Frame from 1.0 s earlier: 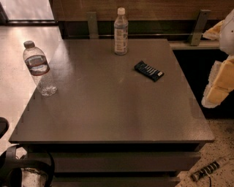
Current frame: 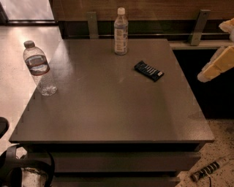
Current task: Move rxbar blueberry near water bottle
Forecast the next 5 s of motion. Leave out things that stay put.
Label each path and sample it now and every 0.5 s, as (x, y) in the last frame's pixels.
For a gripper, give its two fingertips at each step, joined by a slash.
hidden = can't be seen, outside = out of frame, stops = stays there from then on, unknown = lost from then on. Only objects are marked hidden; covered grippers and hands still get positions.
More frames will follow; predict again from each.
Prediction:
robot gripper: (200, 78)/(220, 26) (190, 66)/(216, 26) (181, 65)/(207, 31) (175, 68)/(200, 37) (166, 75)/(189, 47) (155, 82)/(177, 57) (144, 87)/(166, 63) (141, 86)/(163, 62) (140, 85)/(161, 62) (141, 78)/(153, 65) (143, 75)/(151, 66)

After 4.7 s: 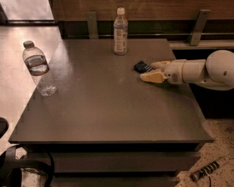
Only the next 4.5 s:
dark blue rxbar snack bar: (149, 71) (149, 71) (150, 70) (151, 62) (146, 62) (133, 71) (109, 83) (87, 91) (77, 93) (73, 93)
robot gripper: (141, 77)/(151, 65) (143, 74)/(151, 66) (145, 73)/(151, 65) (146, 65)/(152, 56) (142, 66)/(147, 56) (129, 75)/(134, 63) (106, 89)/(111, 75) (84, 97)/(89, 83) (74, 98)/(79, 84) (70, 99)/(74, 85)

